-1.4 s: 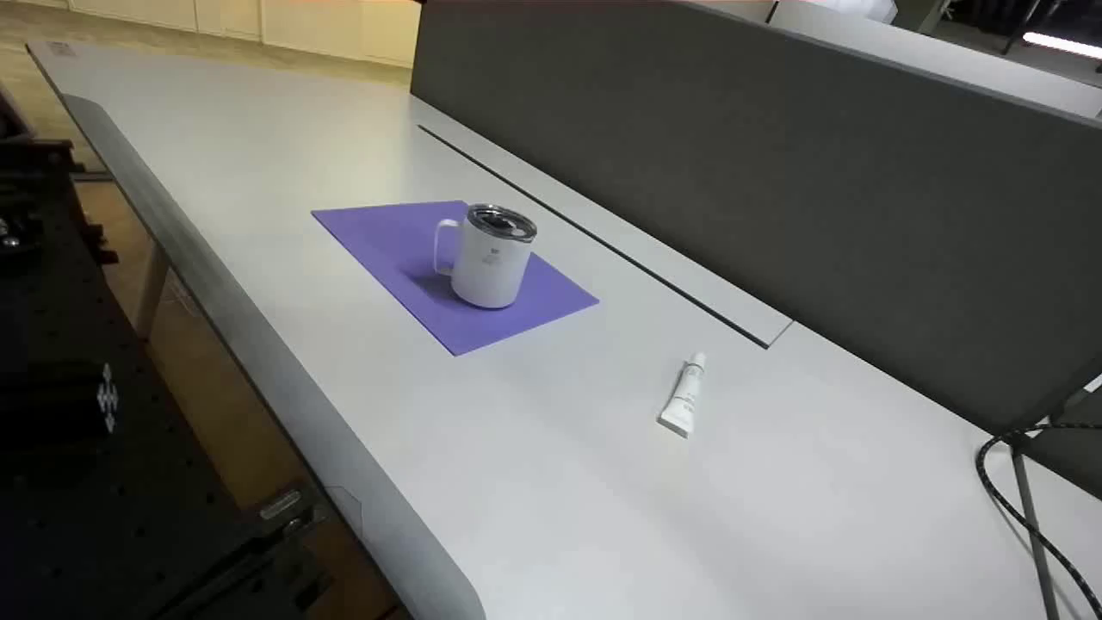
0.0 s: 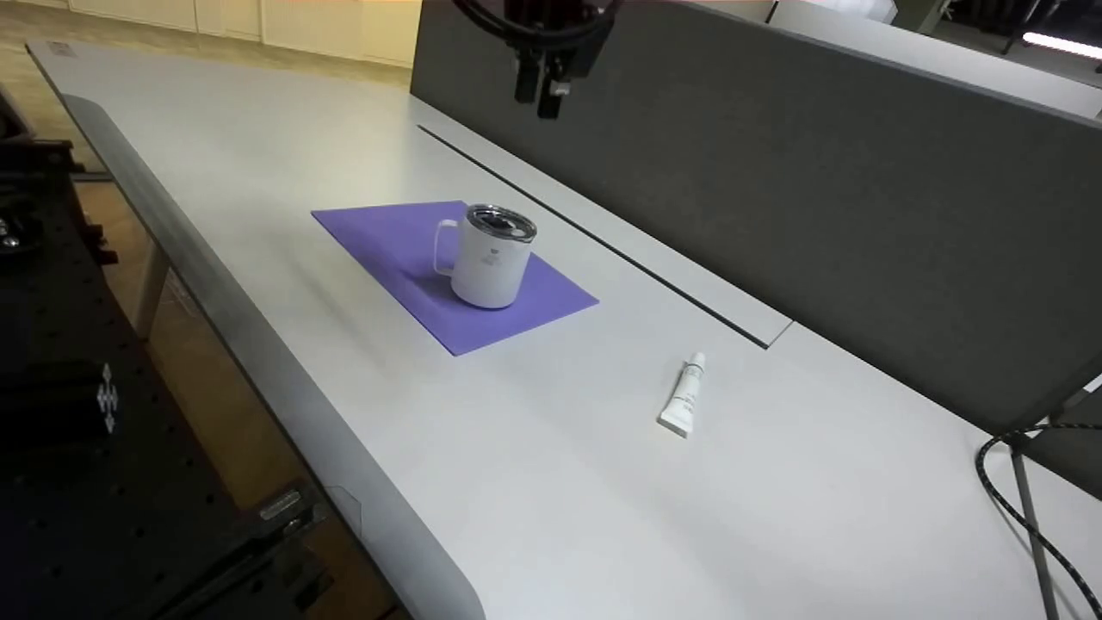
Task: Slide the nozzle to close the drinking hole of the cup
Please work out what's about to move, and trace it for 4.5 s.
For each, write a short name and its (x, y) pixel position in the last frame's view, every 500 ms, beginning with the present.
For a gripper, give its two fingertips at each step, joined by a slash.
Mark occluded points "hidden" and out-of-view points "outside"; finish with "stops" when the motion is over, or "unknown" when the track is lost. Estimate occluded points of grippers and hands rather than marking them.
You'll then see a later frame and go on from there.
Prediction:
black robot gripper: (523, 102)/(548, 117) (529, 171)/(538, 179) (519, 211)/(524, 215) (507, 220)/(512, 223) (495, 215)/(502, 219) (491, 212)/(497, 216) (501, 190)/(506, 193) (505, 148)/(523, 156) (504, 95)/(544, 113) (503, 53)/(560, 77)

